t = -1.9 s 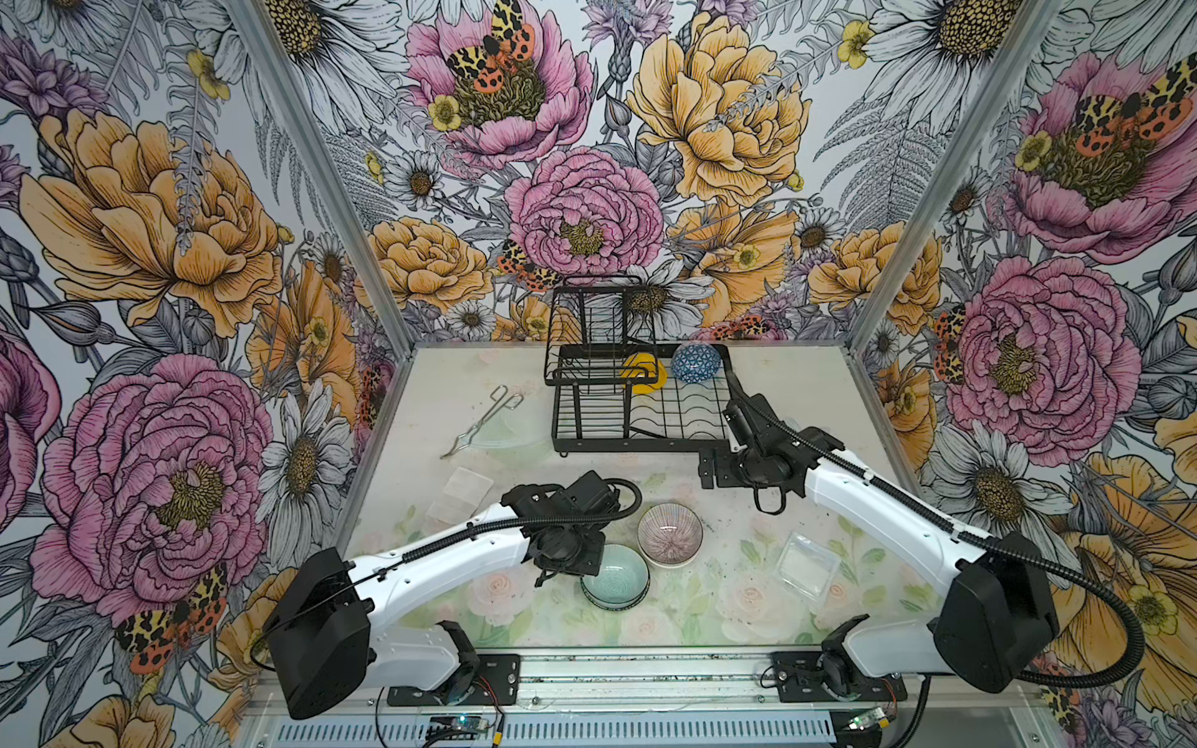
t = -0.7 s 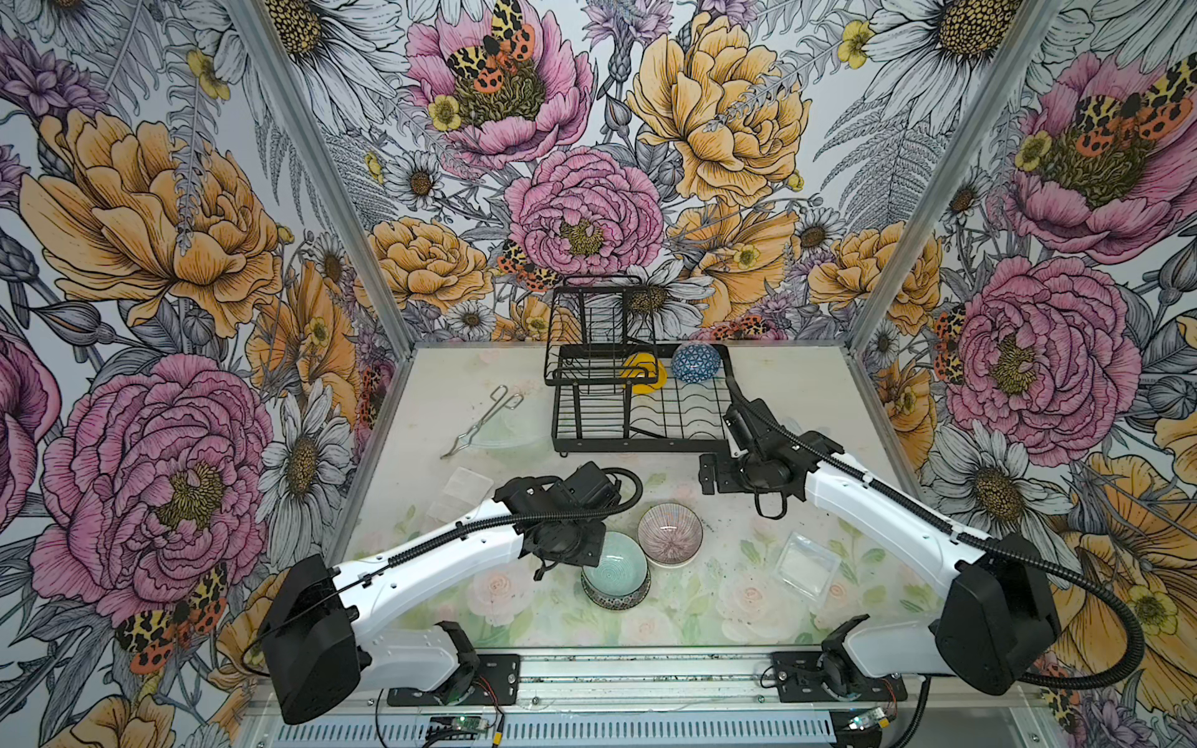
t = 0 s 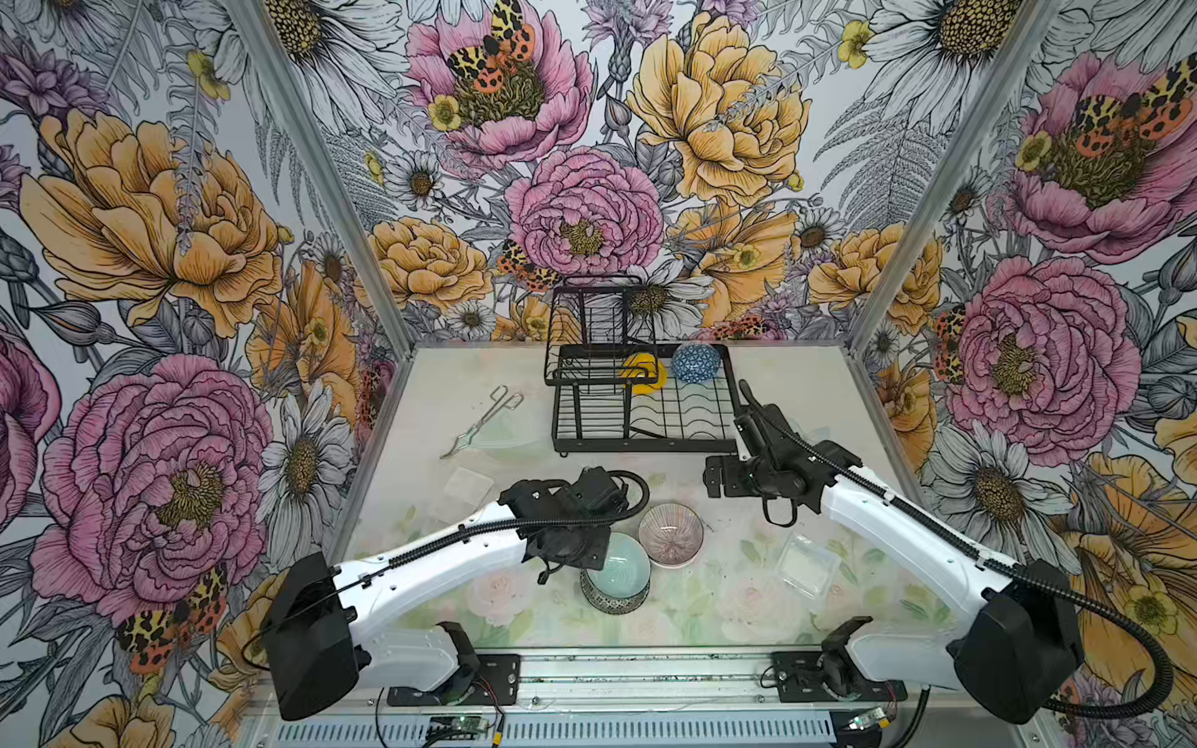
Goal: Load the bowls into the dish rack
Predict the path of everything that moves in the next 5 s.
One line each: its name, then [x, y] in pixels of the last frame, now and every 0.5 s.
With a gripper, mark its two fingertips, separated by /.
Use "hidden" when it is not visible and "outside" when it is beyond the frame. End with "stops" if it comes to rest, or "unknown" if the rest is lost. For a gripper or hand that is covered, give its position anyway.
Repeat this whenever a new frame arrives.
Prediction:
mint green bowl: [617, 565] [613, 559] [613, 529] [618, 476] [653, 440] [664, 434] [689, 420] [714, 406] [716, 389] [705, 389] [698, 389]
robot's left gripper: [587, 551]/[589, 551] [584, 547]/[585, 548] [579, 514]/[580, 515] [588, 458]/[589, 458] [627, 421]/[628, 421] [638, 415]/[639, 416] [622, 406]/[658, 416] [549, 388]/[599, 391] [471, 426]/[519, 412] [480, 438]/[526, 424] [485, 439]/[530, 426]
robot's right gripper: [706, 478]/[754, 476] [704, 478]/[753, 477] [704, 477]/[752, 475] [689, 449]/[736, 445] [674, 436]/[701, 436] [685, 431]/[687, 431] [697, 427]/[699, 427] [740, 399]/[743, 399] [744, 370]/[747, 369] [729, 355]/[731, 353] [717, 363]/[719, 361]

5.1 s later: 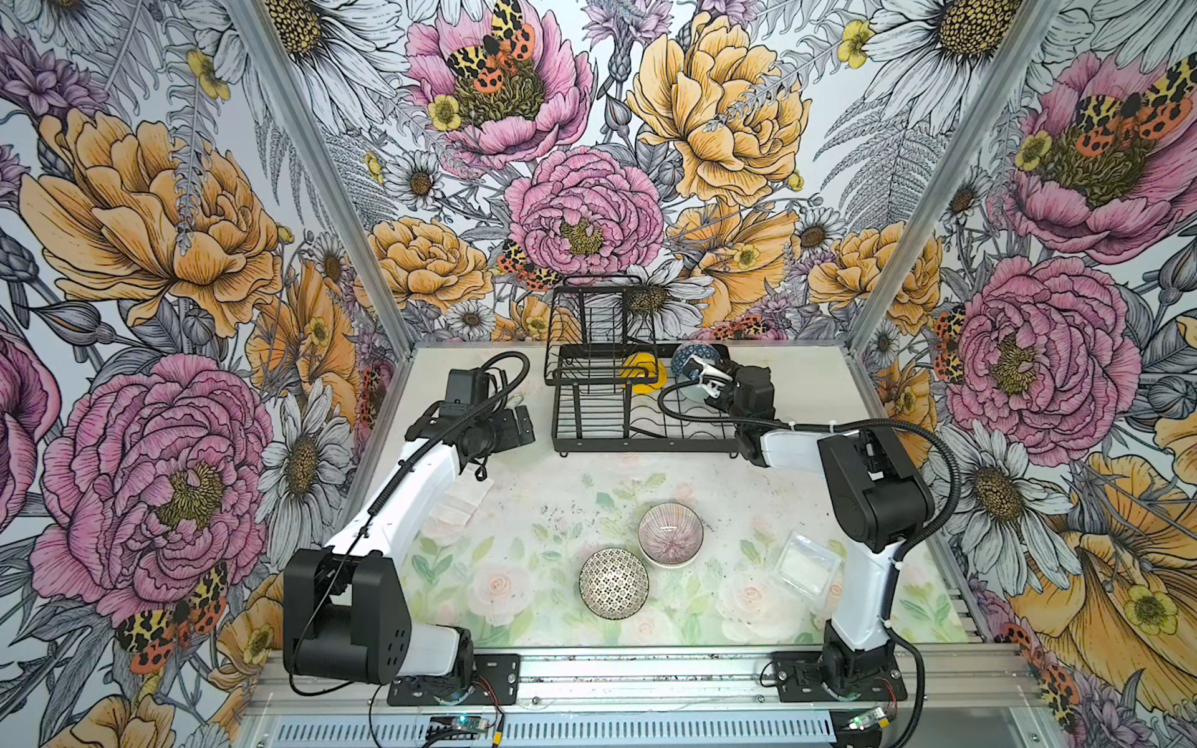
robot's right gripper: [717, 363]/[718, 361] [709, 357]/[711, 355] [708, 352]/[709, 350] [707, 357]/[708, 355] [708, 363]/[709, 362] [709, 366]/[710, 365] [710, 367]/[711, 366] [708, 372]/[714, 365] [703, 374]/[724, 350] [710, 374]/[742, 344] [733, 357]/[783, 339]

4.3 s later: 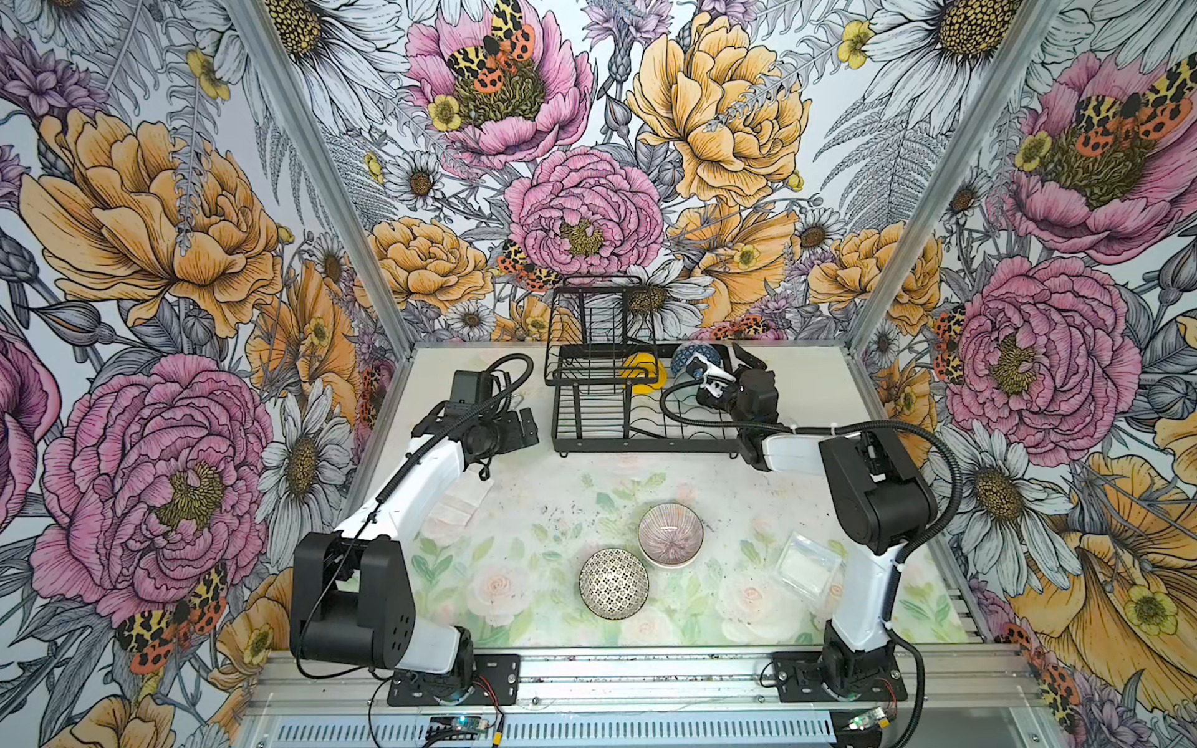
robot's left gripper: [492, 443]/[536, 429] [493, 442]/[538, 429] [516, 451]/[563, 444] [562, 467]/[608, 469] [623, 486]/[652, 491] [645, 501]/[658, 504] [646, 512]/[656, 514] [651, 516]/[652, 517] stops
robot's right gripper: [705, 375]/[736, 344] [723, 360]/[768, 336] [735, 392]/[786, 384] [731, 418]/[781, 421] [724, 435]/[772, 439] [722, 437]/[769, 442] stops

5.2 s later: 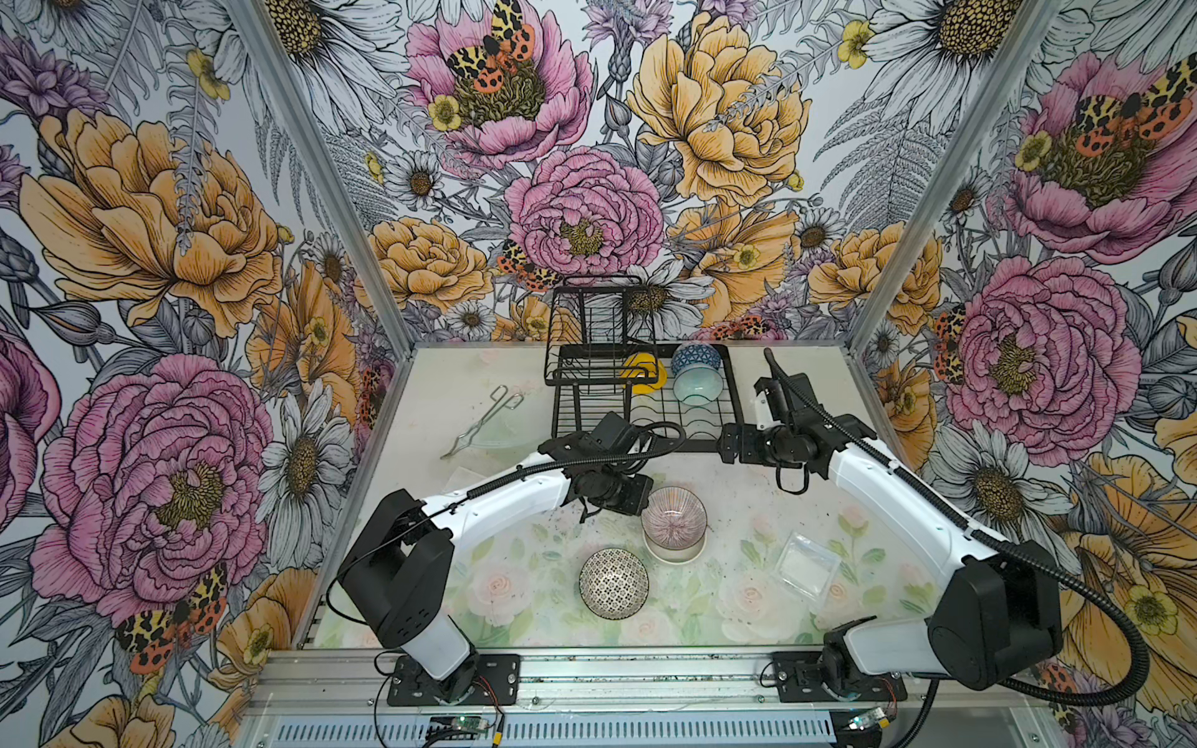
pink striped bowl: [673, 518] [670, 490] [667, 477] [665, 470] [664, 469] [664, 469] [665, 471] [677, 464] [682, 437] [683, 404] [672, 404]
robot's left gripper: [645, 504]/[646, 504] [643, 479]/[644, 480] [636, 465]/[637, 465] [634, 457]/[635, 457] [633, 457]/[634, 457] [633, 457]/[634, 457] [637, 452]/[637, 452] [604, 439]/[634, 442] [524, 427]/[570, 420] [509, 433]/[554, 424] [511, 436]/[556, 427]
robot's right gripper: [719, 446]/[765, 450] [715, 447]/[760, 449] [710, 444]/[753, 446] [692, 446]/[727, 442] [686, 456]/[706, 453] [683, 462]/[692, 461] [686, 466]/[689, 465] [694, 461]/[697, 460] [713, 408]/[716, 407] [706, 386]/[708, 384] [693, 386]/[696, 384]

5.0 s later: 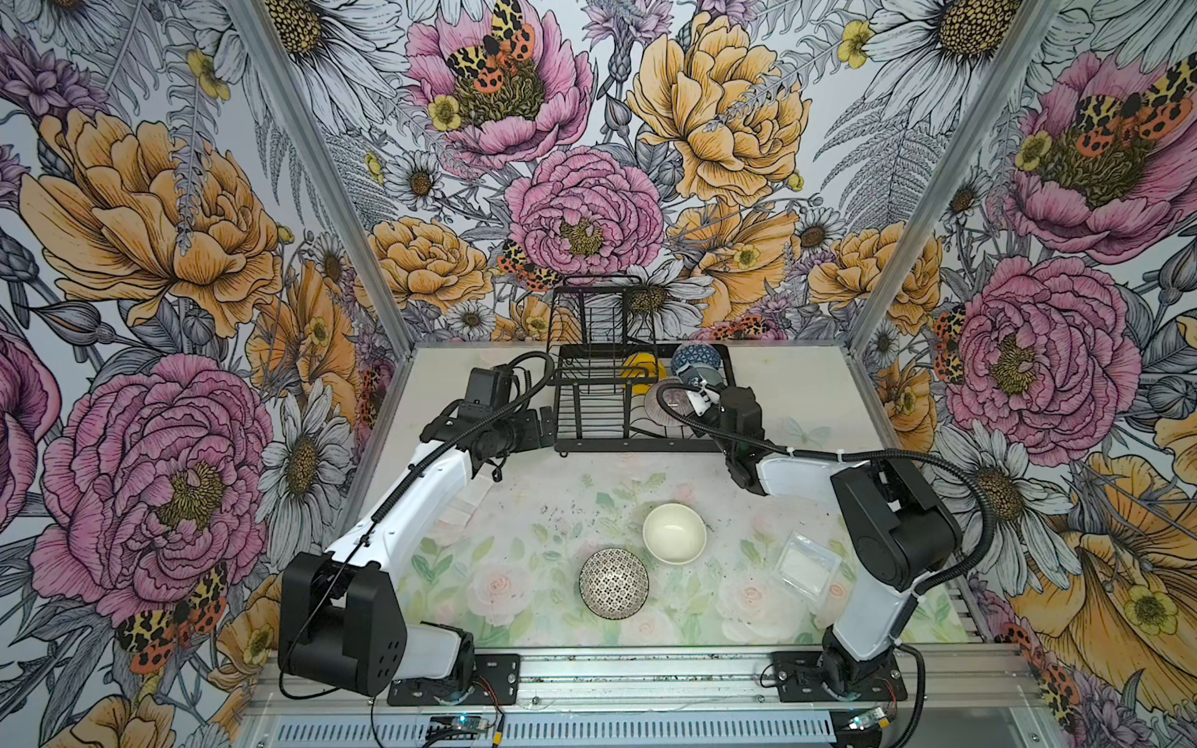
pink striped bowl: [671, 404] [664, 402] [656, 400] stops
robot's right gripper: [692, 386]/[695, 384] [681, 383]/[683, 382] [674, 379]/[676, 377] [662, 374]/[664, 372] [658, 369]/[659, 367] [658, 370]/[659, 368] [656, 377]/[658, 375] [654, 382]/[662, 373] [651, 387]/[678, 360] [660, 393]/[693, 365] [679, 392]/[720, 366]

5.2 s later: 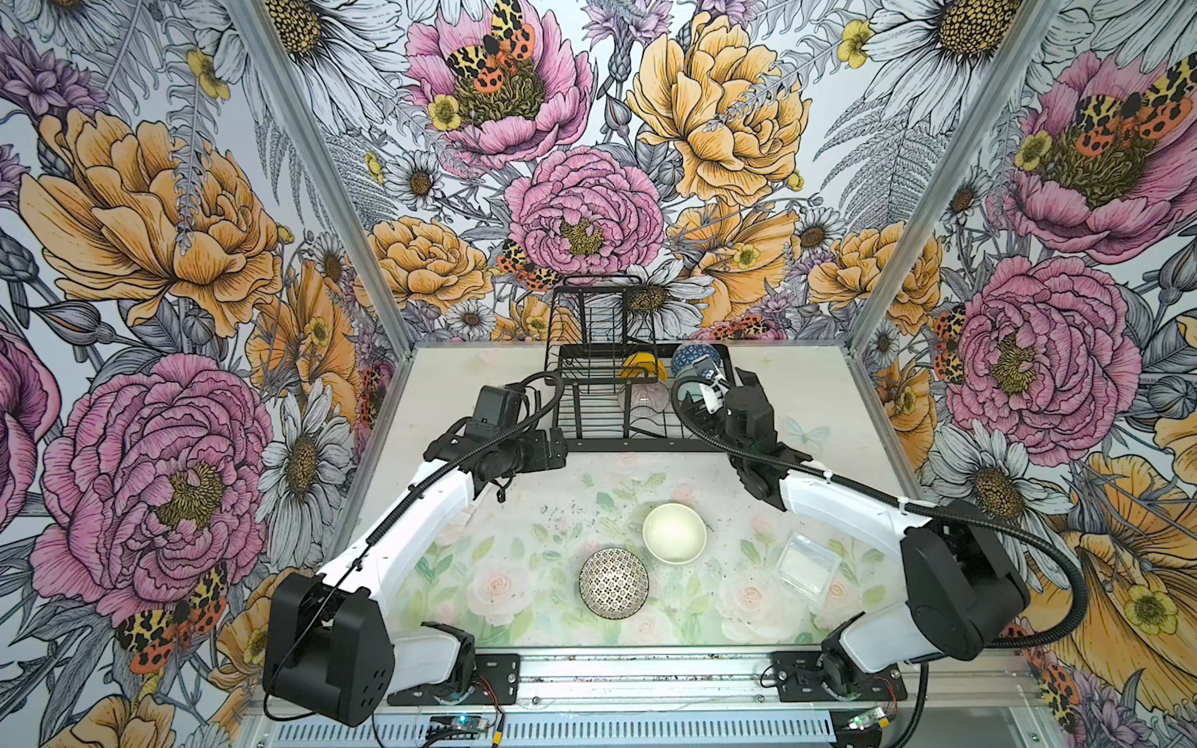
black and white patterned bowl: [613, 582] [613, 582] [613, 582] [613, 582] [614, 580] [612, 568] [598, 528] [616, 476] [642, 445] [659, 436] [671, 439]
robot's left gripper: [522, 455]/[567, 449] [540, 491]/[586, 487] [554, 539]/[593, 537] [575, 569]/[598, 568] [579, 578]/[588, 577] [585, 575]/[587, 575] [565, 533]/[567, 533] [584, 468]/[586, 468] [614, 437]/[616, 437] [633, 429]/[635, 429] [644, 429]/[646, 429]
robot's right gripper: [692, 392]/[738, 371] [713, 437]/[764, 428] [705, 461]/[754, 456] [705, 463]/[754, 458] [706, 467]/[755, 461] [708, 469]/[756, 464] [706, 470]/[754, 465] [689, 456]/[734, 450] [674, 444]/[712, 439] [676, 439]/[695, 437] [689, 439]/[692, 439]

